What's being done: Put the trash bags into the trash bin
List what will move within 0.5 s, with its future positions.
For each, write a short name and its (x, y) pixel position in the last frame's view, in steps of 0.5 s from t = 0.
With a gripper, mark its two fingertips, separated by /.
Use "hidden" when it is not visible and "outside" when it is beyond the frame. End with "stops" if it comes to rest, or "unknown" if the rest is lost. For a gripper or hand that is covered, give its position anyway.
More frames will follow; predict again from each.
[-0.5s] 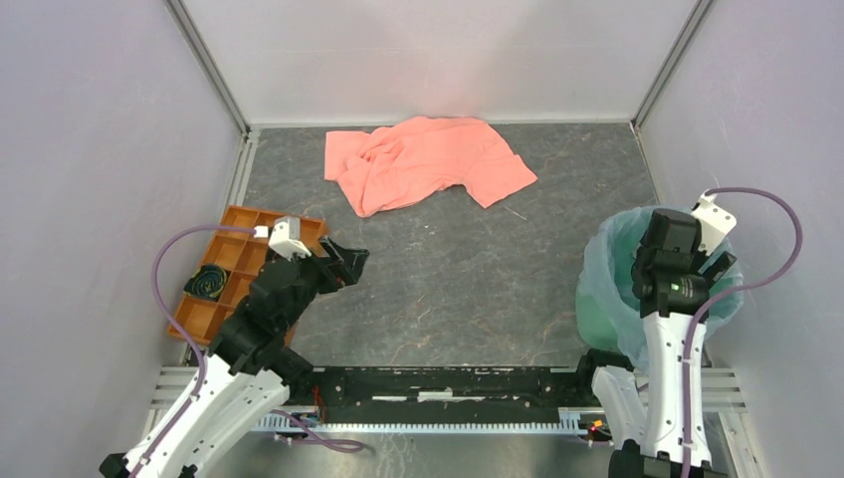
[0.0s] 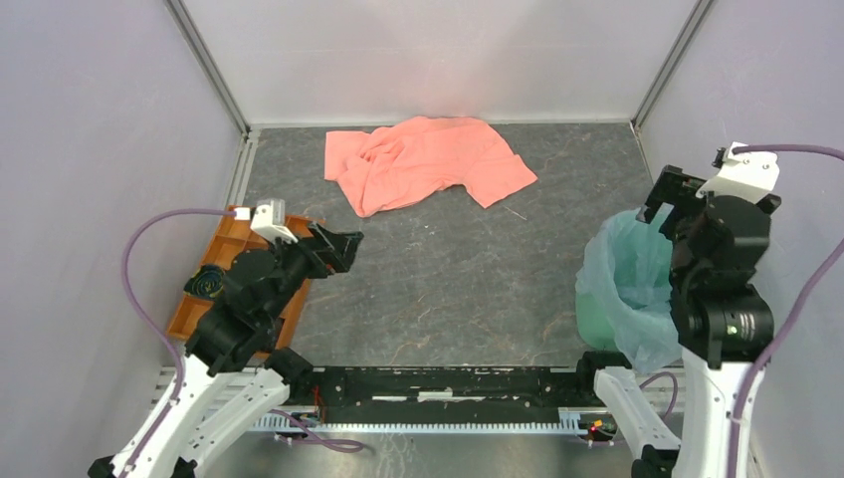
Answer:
robot's left gripper: (329, 236)/(360, 232) (275, 191)/(309, 194)
robot's right gripper: (662, 189)/(720, 205) (567, 198)/(616, 172)

